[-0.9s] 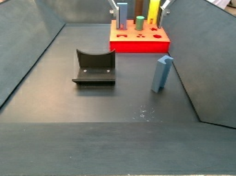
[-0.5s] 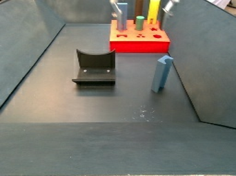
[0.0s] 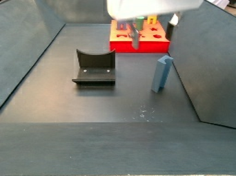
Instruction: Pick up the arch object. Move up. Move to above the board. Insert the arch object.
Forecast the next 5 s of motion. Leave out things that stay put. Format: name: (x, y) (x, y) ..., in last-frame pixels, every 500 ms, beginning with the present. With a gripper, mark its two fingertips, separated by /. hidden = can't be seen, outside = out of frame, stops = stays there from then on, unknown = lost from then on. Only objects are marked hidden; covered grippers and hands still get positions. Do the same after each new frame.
blue arch block: (162, 73) (162, 73) (162, 73) (162, 73) (164, 72) (165, 71) (165, 68) (167, 57) (176, 46) (188, 28) (198, 8)
gripper: (138, 47)/(166, 40) (155, 64)/(177, 53) (154, 72)/(172, 59) (151, 77)/(169, 64) (160, 76)/(171, 67) (164, 74)/(172, 68) (162, 72)/(170, 66) (164, 60)/(173, 55) (173, 50)/(181, 44) (187, 29)/(195, 24) outside

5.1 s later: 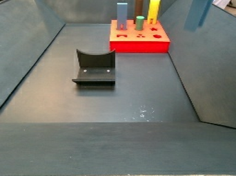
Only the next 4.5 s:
blue arch block: (199, 4) hidden hidden hidden hidden hidden (123, 1) (123, 8) (123, 15) (122, 22)
gripper: outside outside outside outside outside outside outside outside (118, 15)/(128, 14) (117, 21)/(127, 20)

